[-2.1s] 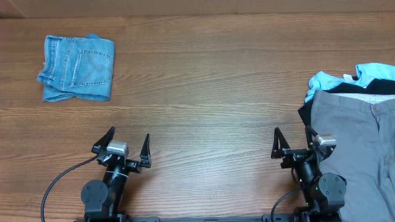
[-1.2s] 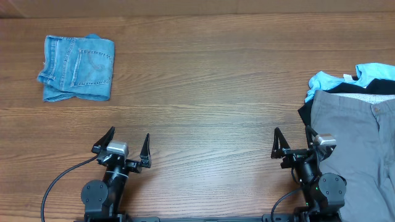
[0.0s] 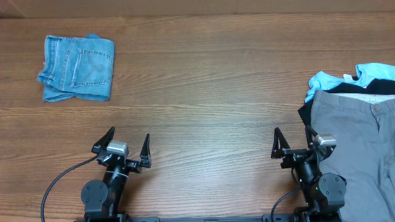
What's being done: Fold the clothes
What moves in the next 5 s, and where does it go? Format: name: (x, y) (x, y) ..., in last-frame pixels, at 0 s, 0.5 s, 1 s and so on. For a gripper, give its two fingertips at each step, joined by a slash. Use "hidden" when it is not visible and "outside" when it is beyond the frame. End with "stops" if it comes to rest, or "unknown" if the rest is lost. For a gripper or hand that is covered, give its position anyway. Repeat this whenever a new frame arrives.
gray shorts: (364, 157) (364, 157) (364, 157) (364, 157) (364, 157) (364, 157) (364, 157) (364, 157) (364, 157) (367, 154) (349, 137)
robot's left gripper: (114, 128)/(147, 134) (115, 128)/(147, 134) (104, 125)/(140, 130) (100, 88)/(137, 92) (116, 105)/(148, 107) (114, 104)/(146, 106) (114, 104)/(146, 104) (116, 107)/(147, 106) (116, 107)/(147, 106) (116, 107)/(147, 107) (112, 105)/(144, 105)
robot's right gripper: (277, 129)/(306, 127) (275, 130)/(304, 127) (280, 128)/(310, 127) (275, 92)/(307, 99) (284, 84)/(313, 97) (317, 92)/(340, 112) (318, 90)/(337, 106) (317, 101)/(330, 109) (328, 101)/(330, 102) (336, 96)/(337, 96) (353, 49)/(354, 49)

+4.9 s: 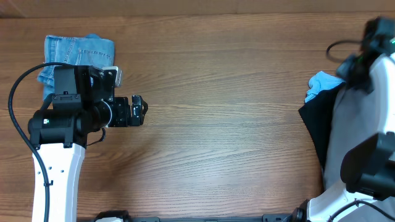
gray shorts: (371, 150) (289, 99) (230, 102) (230, 102) (230, 102) (199, 103) (184, 104) (183, 104) (193, 106) (198, 105) (201, 105)
robot's left gripper: (114, 108)/(146, 107) (75, 89)/(115, 86) (72, 83)/(115, 82) (138, 73)/(165, 80) (147, 91)/(165, 96) (126, 100)/(126, 100) (104, 87)/(119, 84) (99, 79)/(117, 76) (101, 84)/(118, 81) (101, 92)/(116, 89) (72, 107)/(100, 101)
robot's right gripper: (351, 79)/(351, 79) (202, 41)/(223, 41) (219, 44)/(256, 44) (267, 56)/(307, 59) (269, 70)/(308, 73) (285, 65)/(323, 74) (263, 94)/(291, 104) (246, 130)/(267, 134) (261, 137)/(261, 137) (286, 115)/(295, 119) (284, 124)/(303, 135)

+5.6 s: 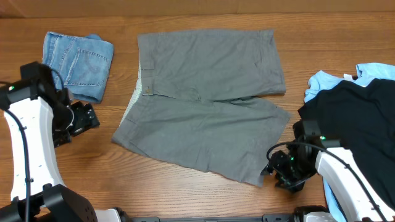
gray shorts: (204, 104) (204, 104) (204, 104) (204, 103) (205, 103) (205, 103) (204, 100) (204, 96) (203, 93) stops
robot's left gripper: (72, 140)/(98, 126) (73, 139)/(99, 124) (73, 139)/(99, 124) (73, 139)/(99, 124) (73, 139)/(100, 123) (73, 139)/(100, 124) (79, 145)/(106, 128) (93, 152)/(115, 136) (104, 144)/(118, 132) (111, 143)/(124, 134) (118, 142)/(119, 142)
robot's right gripper: (262, 175)/(275, 186) (256, 177)/(265, 187) (258, 182)/(258, 182) (259, 179)/(265, 187) (253, 181)/(258, 188) (257, 185)/(257, 185) (264, 144)/(264, 144) (263, 141)/(263, 141) stops

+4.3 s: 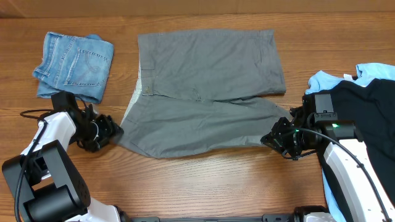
gray shorts: (203, 93) (203, 93) (203, 89) (203, 93) (202, 100) (199, 101) (201, 96) (209, 91) (212, 89) stops
robot's left gripper: (110, 143)/(123, 132) (116, 142)/(119, 139) (120, 149)/(121, 149) (104, 139)/(105, 139) (100, 150)/(100, 150) (98, 126)/(98, 126) (107, 110)/(108, 110) (103, 104)/(105, 103) (114, 93)/(131, 88) (132, 89)/(145, 87) (138, 84)/(146, 83)
robot's right gripper: (263, 141)/(263, 141) (263, 141)/(263, 141) (271, 138)/(271, 138) (301, 125)/(301, 125) (308, 113)/(309, 113) (283, 71)/(283, 71) (271, 48)/(271, 48) (277, 41)/(277, 42) (267, 51)/(267, 51) stops

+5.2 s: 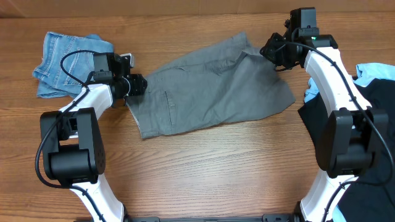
gray shorts: (212, 89) (212, 89) (212, 90) (212, 90) (210, 90) (208, 89) (209, 89) (209, 89) (209, 89) (202, 96) (207, 104)
robot's left gripper: (137, 84)/(147, 83) (133, 80)/(144, 79) (141, 82)/(145, 82) (137, 82)/(138, 82) (120, 90)/(121, 90) (119, 95)/(120, 94) (107, 99)/(126, 96) (131, 87)/(138, 87) (139, 107)/(143, 107) (130, 107)/(133, 108) (113, 96)/(120, 96)
robot's right gripper: (266, 53)/(266, 54) (266, 53)/(266, 54) (266, 54)/(266, 54) (266, 53)/(266, 53) (266, 45)/(266, 45) (262, 38)/(262, 38) (255, 39)/(269, 47) (272, 81)/(284, 90) (266, 90)/(277, 98) (274, 119)/(275, 120) (281, 111)/(299, 123)

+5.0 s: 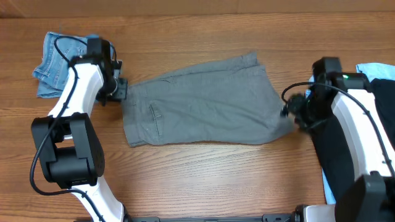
gray shorts: (207, 104) (207, 104) (207, 104) (207, 103) (209, 101) (208, 101) (207, 101) (203, 101) (197, 101) (195, 101) (193, 101)
robot's left gripper: (113, 96)/(120, 96) (124, 92)/(137, 91) (126, 94)/(139, 94) (126, 93)/(139, 93) (126, 92)/(139, 92) (130, 92)/(145, 93) (153, 90)/(160, 92) (154, 102)/(158, 103) (144, 100)/(149, 101) (134, 88)/(146, 90) (128, 81)/(143, 83)
robot's right gripper: (281, 111)/(299, 123) (270, 60)/(284, 68) (259, 65)/(268, 70) (258, 65)/(259, 65) (259, 45)/(266, 50) (272, 68)/(283, 80) (277, 106)/(292, 117) (273, 116)/(285, 126) (276, 130)/(278, 132) (267, 113)/(277, 121) (213, 118)/(214, 119)

